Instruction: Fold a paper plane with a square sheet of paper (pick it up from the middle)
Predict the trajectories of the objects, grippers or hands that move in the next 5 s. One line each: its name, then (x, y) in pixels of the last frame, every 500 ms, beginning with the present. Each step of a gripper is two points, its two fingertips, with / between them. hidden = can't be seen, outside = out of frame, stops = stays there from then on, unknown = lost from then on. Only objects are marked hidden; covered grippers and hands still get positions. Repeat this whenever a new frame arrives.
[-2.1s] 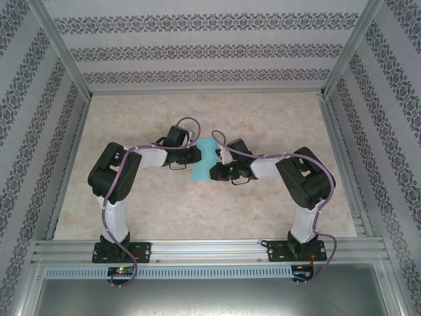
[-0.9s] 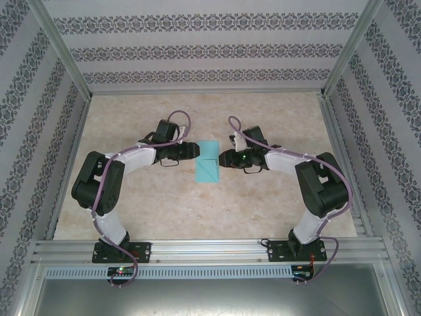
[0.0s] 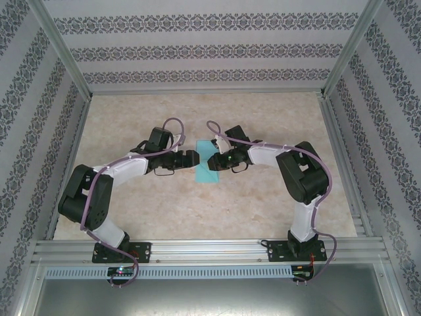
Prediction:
light blue paper: (207, 161) (205, 156) (204, 152) (202, 150) (198, 150) (197, 148) (199, 145) stops
robot's left gripper: (186, 163)/(199, 161) (183, 164)/(196, 162) (180, 164)/(193, 159) (182, 158)/(193, 151) (190, 149)/(197, 142) (196, 145)/(199, 141) (197, 145)/(199, 142) stops
robot's right gripper: (209, 167)/(211, 166) (207, 159)/(207, 159) (206, 149)/(206, 149) (206, 146)/(206, 146) (200, 148)/(200, 148) (199, 148)/(199, 148) (200, 147)/(200, 147) (202, 148)/(203, 149) (207, 150)/(212, 152) (202, 150)/(207, 155) (202, 147)/(204, 151)

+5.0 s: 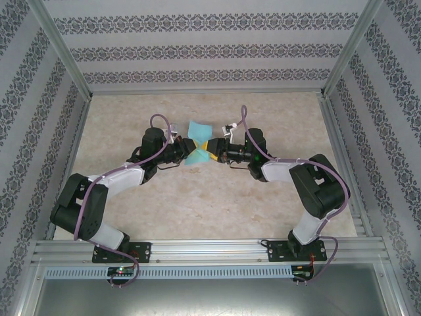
light blue paper: (199, 143) (199, 143) (214, 144) (234, 150) (230, 163) (222, 166) (220, 166) stops
robot's left gripper: (198, 146)/(198, 145) (197, 147)/(199, 145) (193, 148)/(201, 142) (185, 148)/(196, 143) (171, 161)/(183, 155) (172, 163)/(184, 157) (185, 166)/(197, 161) (215, 166)/(222, 165) (216, 172)/(220, 172) stops
robot's right gripper: (202, 147)/(204, 151) (203, 151)/(204, 152) (217, 154)/(218, 154) (243, 158)/(243, 158) (223, 176)/(228, 174) (209, 178)/(219, 175) (223, 169)/(235, 168) (239, 169)/(250, 171) (235, 170)/(246, 173) (228, 175)/(236, 178) (226, 172)/(230, 174)

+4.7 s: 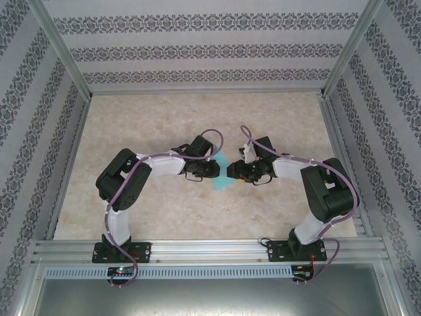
light blue paper: (219, 167) (216, 168) (215, 168) (210, 168) (210, 169) (209, 170) (206, 169) (206, 169) stops
robot's left gripper: (214, 173)/(218, 174) (214, 174)/(218, 174) (217, 175)/(221, 175) (212, 162)/(216, 162) (203, 166)/(207, 166) (203, 171)/(206, 171) (203, 171)/(205, 171) (202, 171)/(204, 171) (202, 172)/(204, 172) (197, 169)/(202, 168) (192, 170)/(200, 168)
robot's right gripper: (226, 175)/(234, 177) (225, 171)/(227, 172) (224, 173)/(224, 174) (226, 174)/(226, 174) (225, 174)/(225, 174) (220, 173)/(221, 173) (211, 174)/(212, 175) (207, 176)/(209, 176) (206, 175)/(208, 176) (205, 175)/(207, 176) (202, 174)/(207, 176)

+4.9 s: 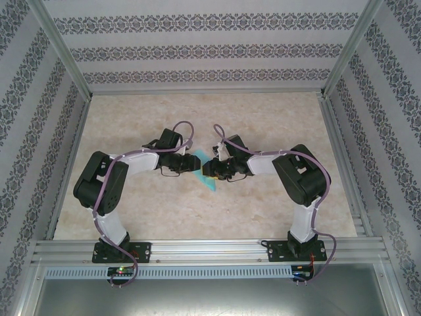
robot's left gripper: (193, 168)/(200, 167) (192, 170)/(201, 168) (194, 175)/(200, 172) (197, 165)/(202, 163) (196, 167)/(201, 166) (196, 167)/(201, 166) (195, 167)/(201, 166) (197, 168)/(202, 167) (201, 175)/(204, 174) stops

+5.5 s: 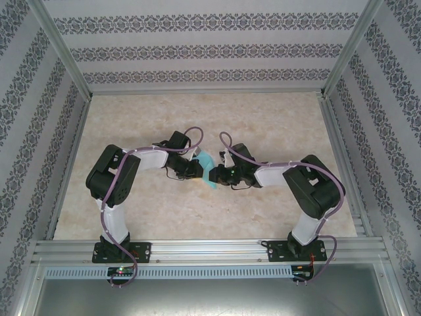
robot's right gripper: (208, 178)/(211, 179) (208, 181)/(211, 182) (208, 185)/(211, 185) (209, 188)/(211, 188) (211, 193)/(214, 193) (210, 166)/(212, 167) (209, 163)/(212, 164) (213, 162)/(215, 162) (214, 167)/(216, 167) (209, 180)/(211, 181) (213, 192)/(214, 192)

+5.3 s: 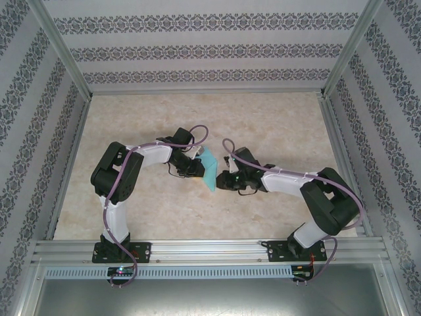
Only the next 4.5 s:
robot's left gripper: (201, 177)/(203, 177) (201, 177)/(204, 177) (201, 176)/(204, 176) (201, 176)/(204, 176) (201, 174)/(206, 174) (198, 168)/(204, 168) (206, 173)/(208, 173) stops
robot's right gripper: (217, 184)/(219, 185) (216, 165)/(220, 166) (212, 165)/(216, 167) (210, 165)/(214, 166) (214, 168)/(215, 168) stops

